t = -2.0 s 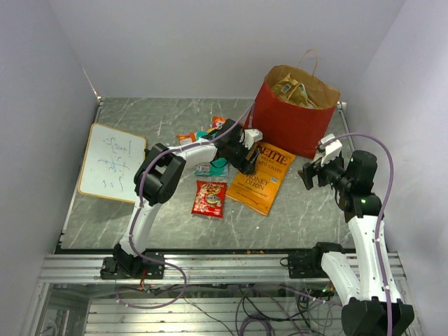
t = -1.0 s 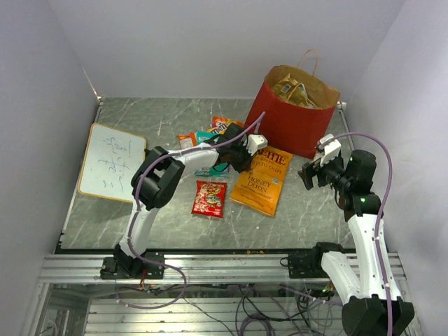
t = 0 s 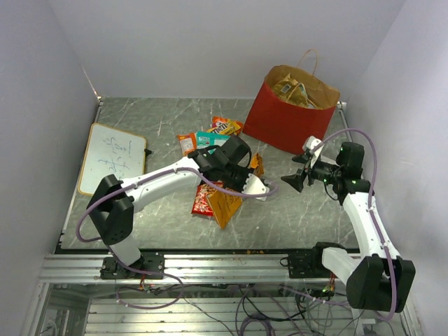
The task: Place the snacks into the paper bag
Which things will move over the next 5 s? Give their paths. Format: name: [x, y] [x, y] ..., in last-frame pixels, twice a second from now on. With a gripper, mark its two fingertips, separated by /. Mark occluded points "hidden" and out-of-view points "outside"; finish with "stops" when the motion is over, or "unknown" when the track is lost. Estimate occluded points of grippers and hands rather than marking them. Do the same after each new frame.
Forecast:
orange Kettle chip bag: [235, 190] [239, 195] [238, 196] [236, 198] [235, 201] [247, 184] [258, 137] [278, 82] [297, 68] [311, 66] [304, 76]
robot's left gripper: [247, 185]/[247, 185] [251, 191]/[251, 191] [249, 194]/[249, 194] [248, 194]/[248, 194] [249, 192]/[247, 195] [237, 157]/[234, 179] [199, 118]/[209, 141] [175, 105]/[192, 127] [170, 106]/[190, 128] stops
robot's right gripper: [282, 177]/[292, 159] [266, 183]/[269, 160] [254, 186]/[253, 164] [257, 186]/[256, 172] [262, 185]/[262, 183] [275, 173]/[275, 172] [289, 139]/[290, 138] [310, 86]/[311, 85] [346, 56]/[348, 55] [345, 69]/[347, 68] [335, 77]/[336, 76]

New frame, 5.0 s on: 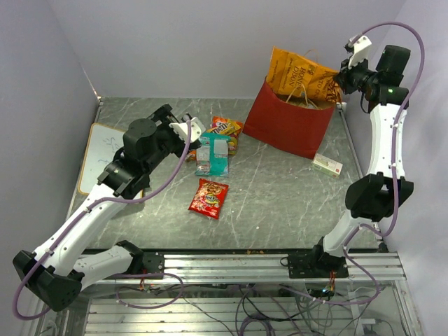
orange Kettle chip bag: [304, 77] [300, 83] [297, 84] [297, 91] [294, 106] hidden hidden hidden hidden hidden hidden
teal Fox's candy pouch: [212, 154] [212, 154] [212, 154] [212, 154] [212, 154] [212, 154] [212, 154] [212, 154] [212, 154] [215, 157] [218, 161]
robot's left gripper: [171, 109]/[190, 131] [172, 109]/[190, 132] [172, 110]/[190, 133] [173, 111]/[191, 134] [175, 112]/[192, 135] [176, 113]/[193, 136] [178, 116]/[195, 139] [177, 129]/[193, 145] [191, 133]/[204, 142] [202, 141]/[211, 146] [205, 145]/[213, 148]
robot's right gripper: [334, 78]/[335, 77] [323, 78]/[324, 77] [321, 75]/[322, 75] [321, 87]/[322, 86] [317, 105]/[318, 104] [316, 105]/[324, 100] [323, 97]/[337, 88] [300, 142]/[313, 131] [286, 171]/[294, 161] stops

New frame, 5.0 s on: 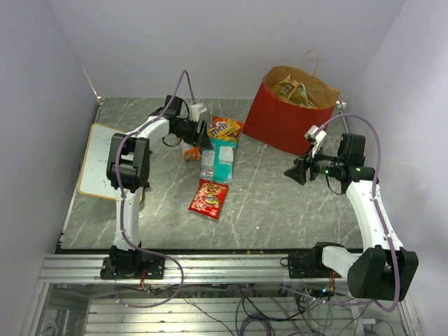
teal Fox's candy pouch: [218, 161] [221, 162] [223, 164] [223, 164] [223, 164] [225, 164] [223, 163] [222, 154] [233, 156] [237, 165] [239, 161]
robot's left gripper: [205, 145]/[213, 148] [208, 148]/[212, 150] [213, 146]/[213, 146] [204, 155]/[210, 159] [204, 165]/[212, 169] [211, 166]/[217, 168] [215, 167]/[215, 167] [215, 156]/[215, 157] [224, 163]/[224, 164] [225, 170]/[225, 171] [226, 167]/[226, 169]
robot's right gripper: [285, 172]/[293, 162] [285, 172]/[293, 162] [284, 172]/[293, 162] [285, 172]/[293, 162] [285, 172]/[293, 162] [285, 172]/[294, 162] [285, 172]/[294, 163] [284, 169]/[293, 159] [261, 153]/[268, 137] [249, 158]/[250, 146] [247, 162]/[247, 157]

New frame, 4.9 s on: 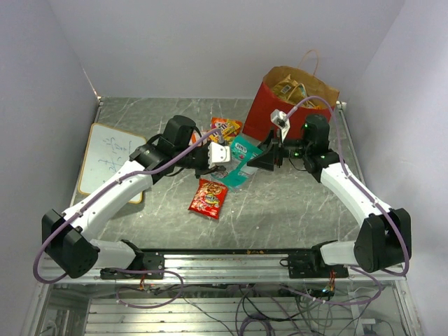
teal Fox's candy pouch: [237, 162] [245, 157] [271, 122] [313, 68] [313, 69] [297, 89] [291, 102] [288, 107] stops
robot's left gripper: [226, 168]/[226, 169] [225, 161]/[226, 174] [204, 136]/[214, 161] [184, 122]/[201, 142] [184, 122]/[200, 142] [185, 124]/[201, 143] [185, 124]/[201, 144] [182, 126]/[199, 141] [172, 134]/[190, 140] [177, 151]/[193, 152] [187, 156]/[195, 156]
robot's right gripper: [247, 163]/[247, 156] [253, 158]/[253, 157] [283, 124]/[284, 123] [328, 67]/[329, 66] [321, 67]/[322, 66] [301, 93]/[302, 92] [290, 103]/[300, 96] [315, 87]/[337, 76] [298, 138]/[315, 126] [285, 161]/[298, 148] [284, 163]/[295, 149]

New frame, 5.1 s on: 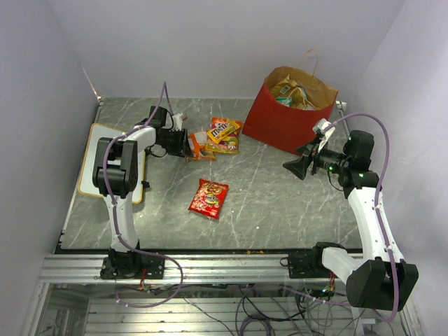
orange Fox's candy pouch: [199, 146] [195, 137] [200, 129] [226, 148] [226, 163] [225, 155] [223, 146] [225, 141] [255, 125] [302, 76] [332, 49]
robot's left gripper: [188, 157]/[194, 157] [188, 151]/[188, 151] [188, 136]/[188, 136] [209, 156]/[209, 156] [209, 158]/[209, 158] [206, 152]/[206, 152] [205, 143]/[205, 143] [206, 144]/[206, 144] [197, 132]/[208, 152] [191, 130]/[204, 152] [189, 130]/[202, 152]
robot's right gripper: [284, 164]/[295, 150] [283, 164]/[294, 150] [278, 167]/[285, 151] [257, 157]/[261, 142] [245, 157]/[246, 142] [245, 147]/[246, 132] [237, 161]/[238, 149] [236, 153]/[236, 151] [258, 137]/[258, 136] [301, 91]/[302, 90] [332, 63]/[333, 63]

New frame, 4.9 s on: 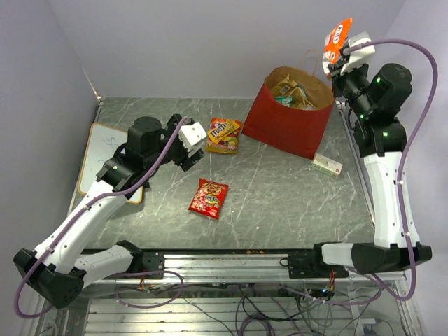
orange Fox's candy pouch: [337, 47] [318, 56] [309, 81] [305, 90] [301, 100] [300, 104] stops
robot's left gripper: [189, 130]/[203, 151] [189, 131]/[202, 152] [190, 131]/[203, 152] [191, 132]/[204, 153] [193, 133]/[205, 154] [196, 145]/[206, 165] [193, 153]/[205, 168] [199, 144]/[212, 152] [207, 146]/[218, 151] [211, 146]/[217, 149] [210, 146]/[210, 146]
robot's right gripper: [330, 64]/[332, 64] [318, 72]/[319, 72] [315, 89]/[315, 88] [311, 101]/[312, 100] [312, 107]/[319, 101] [318, 107]/[329, 98] [305, 135]/[318, 125] [293, 158]/[304, 149] stops

